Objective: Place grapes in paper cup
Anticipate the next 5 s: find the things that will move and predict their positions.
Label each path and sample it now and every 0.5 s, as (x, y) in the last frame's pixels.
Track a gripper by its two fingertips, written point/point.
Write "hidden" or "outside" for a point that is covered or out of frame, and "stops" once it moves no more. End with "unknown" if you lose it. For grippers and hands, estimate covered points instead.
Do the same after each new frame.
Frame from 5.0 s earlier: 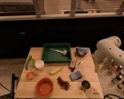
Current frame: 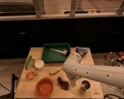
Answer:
bunch of dark red grapes: (63, 84) (63, 84) (63, 84) (63, 84) (63, 84) (63, 84) (63, 84) (63, 83) (64, 82) (64, 81) (64, 79)
robot's right gripper: (73, 86)/(67, 71) (69, 86)/(64, 71) (65, 86)/(61, 71) (62, 85)/(60, 71) (63, 86)/(61, 71) (64, 88)/(63, 74) (64, 91)/(63, 76) (64, 89)/(63, 79) (65, 84)/(65, 83) (65, 83)/(65, 82) (64, 80)/(64, 79)

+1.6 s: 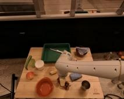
bunch of dark red grapes: (63, 84) (63, 84) (63, 84) (63, 84) (63, 83) (64, 82) (64, 80) (64, 79) (62, 77) (61, 75) (59, 73)
robot's right gripper: (62, 85)/(60, 71) (63, 87)/(61, 72) (65, 89)/(63, 75) (64, 91)/(63, 77) (64, 88)/(64, 80) (65, 84)/(65, 83) (64, 82)/(64, 81) (64, 79)/(64, 78) (60, 78)/(60, 75) (58, 75)/(58, 74) (56, 71)/(56, 70)

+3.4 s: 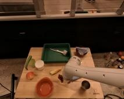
bunch of dark red grapes: (64, 79) (63, 77) (61, 75) (60, 73) (58, 71) (57, 69) (55, 67) (54, 65) (52, 63) (51, 60) (49, 58)
robot's right gripper: (64, 80)/(64, 79) (61, 78)/(61, 76) (59, 75)/(59, 74) (57, 72)/(57, 71) (57, 69)/(57, 68) (57, 66)/(57, 65) (55, 64)/(55, 63) (53, 63)/(53, 62) (51, 61)/(51, 61) (49, 60)/(49, 59) (48, 59)/(47, 59)

